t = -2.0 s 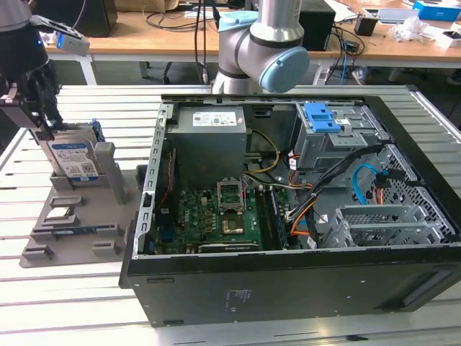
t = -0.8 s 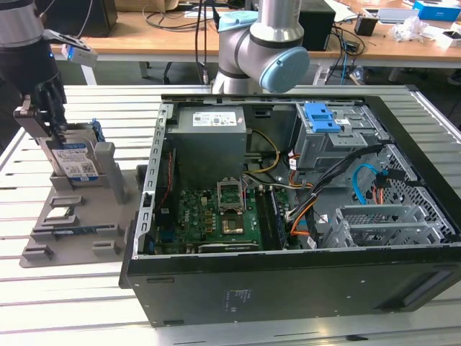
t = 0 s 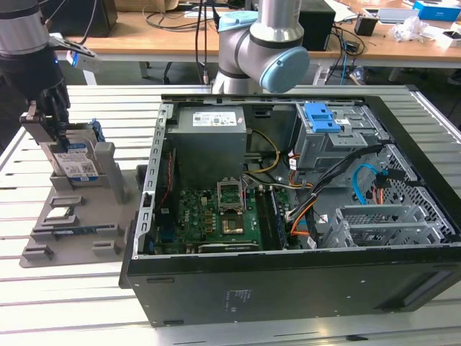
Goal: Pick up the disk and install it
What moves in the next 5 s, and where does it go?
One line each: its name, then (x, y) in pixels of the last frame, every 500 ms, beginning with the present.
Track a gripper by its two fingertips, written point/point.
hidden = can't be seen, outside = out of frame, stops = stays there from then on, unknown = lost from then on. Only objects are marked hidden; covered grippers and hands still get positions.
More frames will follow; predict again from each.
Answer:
hard disk in blue caddy: (73, 154) (74, 154) (74, 153) (74, 153) (74, 152) (74, 152) (74, 151) (73, 151) (71, 144) (68, 137) (65, 130)
gripper: (68, 137)/(62, 153) (68, 137)/(62, 153) (68, 137)/(62, 153) (67, 140)/(64, 151) (67, 141)/(64, 151) (67, 141)/(64, 151) (67, 141)/(64, 151) (66, 139)/(63, 149) (64, 133)/(60, 142) (61, 127)/(58, 137) (58, 118)/(54, 127)

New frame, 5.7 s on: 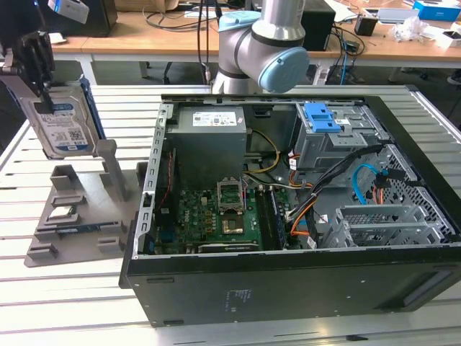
hard disk in blue caddy: (61, 120) (58, 113) (56, 104) (53, 95) (50, 86) (47, 77) (44, 68) (42, 61) (38, 50) (35, 41) (33, 33)
gripper: (53, 105)/(49, 115) (50, 97)/(45, 106) (46, 87)/(41, 96) (42, 79)/(37, 88) (38, 68)/(32, 77) (34, 59)/(28, 67) (29, 48)/(23, 56) (26, 39)/(19, 47) (21, 29)/(14, 37) (16, 17)/(9, 24) (13, 9)/(6, 16)

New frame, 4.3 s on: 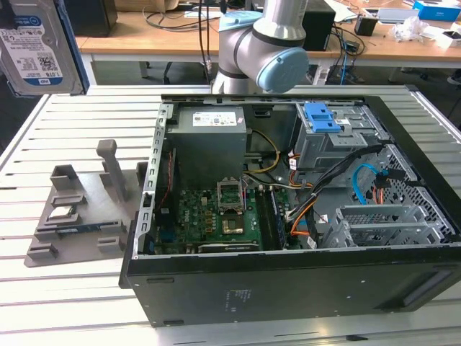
hard disk in blue caddy: (36, 44) (34, 37) (31, 30) (28, 21) (25, 12) (34, 12) (43, 12) (52, 12) (66, 12) (81, 12) (94, 12)
gripper: (18, 21)/(11, 28) (14, 12)/(7, 19) (11, 4)/(3, 11) outside outside outside outside outside outside outside outside

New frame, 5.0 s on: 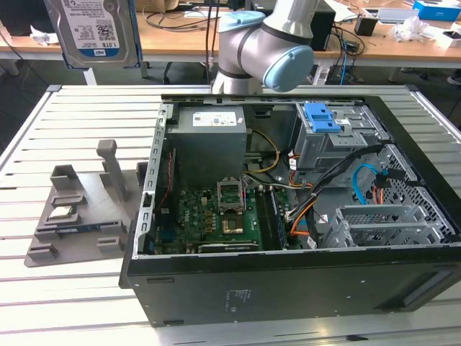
hard disk in blue caddy: (94, 12) (110, 12) (127, 12) (141, 12) (152, 12) (161, 12) (173, 12) (188, 12) (200, 12) (212, 12) (219, 13)

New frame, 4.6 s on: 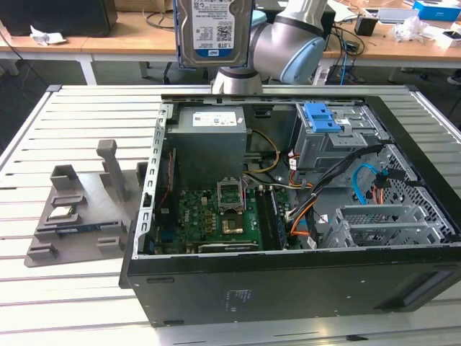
hard disk in blue caddy: (214, 12) (220, 14) (227, 16) (233, 18) (235, 19) (235, 21) (235, 24) (236, 26) (236, 28) (237, 30) (237, 33)
gripper: outside outside outside outside outside outside/(233, 2) outside/(234, 5) (230, 0)/(234, 7) (231, 2)/(234, 9) (231, 4)/(235, 11) (232, 6)/(236, 13)

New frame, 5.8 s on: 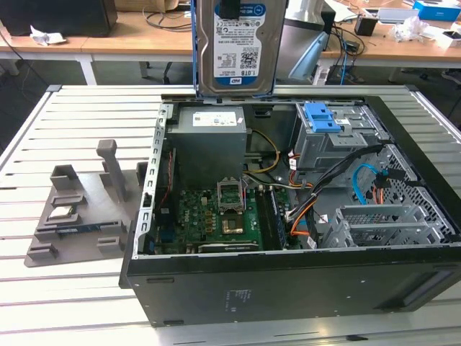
hard disk in blue caddy: (238, 37) (239, 40) (240, 43) (240, 45) (241, 50) (242, 55) (243, 59) (244, 63) (244, 68) (245, 73) (246, 77)
gripper: (233, 10)/(237, 18) (233, 12)/(237, 20) (234, 14)/(238, 23) (234, 16)/(238, 25) (235, 20)/(239, 29) (236, 25)/(241, 35) (237, 29)/(242, 39) (238, 33)/(243, 43) (238, 36)/(244, 47) (240, 47)/(245, 59) (241, 52)/(246, 64)

